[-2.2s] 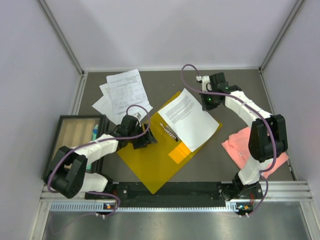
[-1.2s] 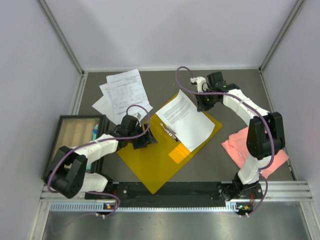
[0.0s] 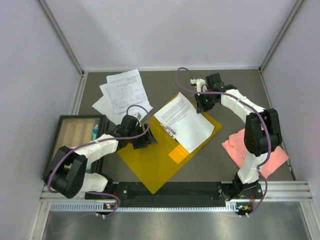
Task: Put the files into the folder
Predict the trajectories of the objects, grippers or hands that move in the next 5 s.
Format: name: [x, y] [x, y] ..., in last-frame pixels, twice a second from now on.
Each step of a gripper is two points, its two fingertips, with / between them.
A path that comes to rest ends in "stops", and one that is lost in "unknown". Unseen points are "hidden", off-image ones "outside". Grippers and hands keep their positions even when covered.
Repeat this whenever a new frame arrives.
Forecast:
robot's left gripper: [147, 145]/[157, 142] [147, 145]/[156, 142] [147, 144]/[157, 141] [144, 129]/[156, 126] [136, 114]/[148, 108] [131, 104]/[139, 95] [131, 103]/[136, 93] [130, 105]/[135, 96] [129, 108]/[135, 99] stops
robot's right gripper: [197, 112]/[197, 112] [196, 112]/[196, 112] [194, 113]/[197, 112] [206, 101]/[222, 98] [185, 100]/[203, 98] [159, 97]/[173, 97] [144, 95]/[153, 97] [143, 97]/[147, 99] [142, 97]/[143, 98] [141, 96]/[143, 98] [140, 93]/[143, 95]

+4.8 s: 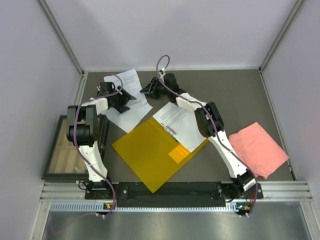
white sheet with a printed form: [125, 91] [125, 91] [125, 91] [125, 92] [129, 92] [156, 107] [188, 125] [190, 122] [186, 122] stops
robot's left gripper: [129, 108]/[135, 99] [130, 108]/[135, 99] [130, 108]/[135, 99] [129, 97]/[136, 88] [120, 94]/[130, 88] [128, 114]/[137, 108] [136, 121]/[144, 117] [142, 124]/[151, 120] stops
robot's right gripper: [140, 93]/[143, 95] [140, 94]/[142, 95] [138, 95]/[140, 97] [140, 99]/[140, 99] [136, 81]/[136, 81] [178, 110]/[178, 110] [210, 124]/[210, 124] [209, 118]/[209, 118] [202, 119]/[202, 119] stops

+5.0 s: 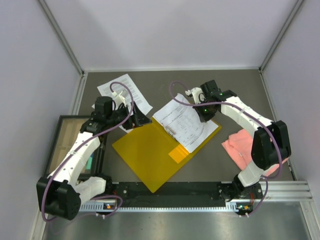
white sheet with dense text: [125, 98] [125, 98] [125, 98] [125, 98] [125, 98] [125, 98] [124, 97] [124, 97] [123, 97] [126, 95] [137, 95]
robot's left gripper: [143, 124]/[152, 121] [141, 126]/[150, 122] [135, 117]/[146, 112] [126, 106]/[136, 98] [125, 109]/[134, 101] [124, 111]/[132, 103] [125, 110]/[132, 102] [125, 110]/[132, 102] [124, 110]/[132, 102] [122, 91]/[132, 84] [125, 117]/[135, 111]
robot's right gripper: [201, 121]/[202, 120] [201, 112]/[216, 104] [172, 93]/[188, 89] [146, 93]/[156, 94] [140, 98]/[148, 98] [139, 100]/[146, 100] [135, 99]/[142, 100] [133, 95]/[139, 99] [134, 96]/[137, 98] [137, 97]/[137, 97] [142, 86]/[142, 86]

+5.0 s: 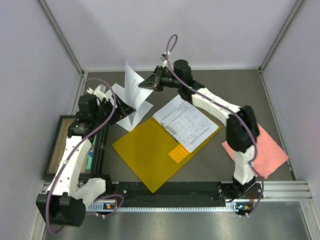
white sheet with dense text: [135, 94] [170, 121] [198, 125] [193, 125] [187, 123] stops
robot's left gripper: [125, 116]/[135, 110] [132, 128]/[142, 122] [134, 128]/[144, 123] [135, 128]/[144, 124] [135, 128]/[145, 124] [136, 128]/[145, 124] [136, 128]/[145, 124] [135, 128]/[145, 124] [126, 115]/[138, 109] [123, 114]/[134, 109] [124, 122]/[135, 116]
robot's right gripper: [139, 85]/[139, 85] [193, 118]/[193, 118] [214, 121]/[214, 121] [204, 120]/[204, 120] [197, 118]/[197, 118] [197, 116]/[197, 116] [197, 118]/[197, 118] [204, 112]/[214, 111] [171, 95]/[180, 94] [145, 99]/[151, 98] [144, 103]/[150, 103]

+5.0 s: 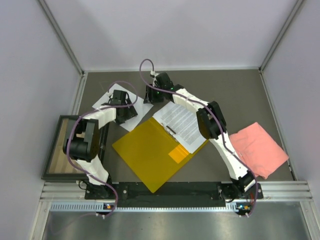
white sheet with a few short lines: [122, 107] [122, 105] [120, 105] [120, 105] [123, 104] [141, 83] [163, 102] [187, 120] [189, 121] [187, 122] [186, 123]
robot's left gripper: [124, 122]/[135, 116] [125, 120]/[135, 113] [125, 120]/[135, 113] [125, 120]/[136, 113] [129, 120]/[139, 113] [123, 96]/[135, 91] [133, 122]/[143, 116] [135, 123]/[144, 117] [136, 124]/[145, 118] [137, 124]/[146, 118] [139, 124]/[148, 118]
robot's right gripper: [144, 103]/[150, 103] [138, 106]/[144, 107] [138, 98]/[142, 102] [135, 95]/[139, 99] [139, 101]/[139, 101] [141, 72]/[141, 72] [186, 103]/[186, 103] [205, 116]/[205, 116] [210, 117]/[210, 117] [206, 118]/[206, 118] [206, 120]/[206, 120]

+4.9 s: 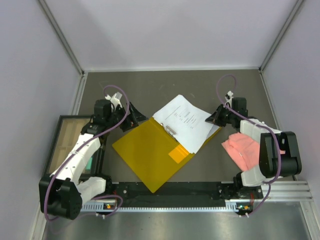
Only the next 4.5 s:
robot's left gripper: [139, 124]/[148, 118] [139, 125]/[149, 119] [140, 125]/[149, 120] [140, 127]/[149, 121] [140, 130]/[150, 124] [140, 131]/[149, 125] [141, 133]/[150, 127] [141, 135]/[151, 129] [143, 135]/[150, 130] [152, 121]/[153, 121]
robot's right gripper: [206, 120]/[206, 120] [204, 118]/[204, 118] [203, 119]/[203, 119] [212, 113]/[223, 116] [173, 117]/[181, 114] [160, 126]/[162, 125] [159, 124]/[161, 123] [159, 124]/[161, 123] stops

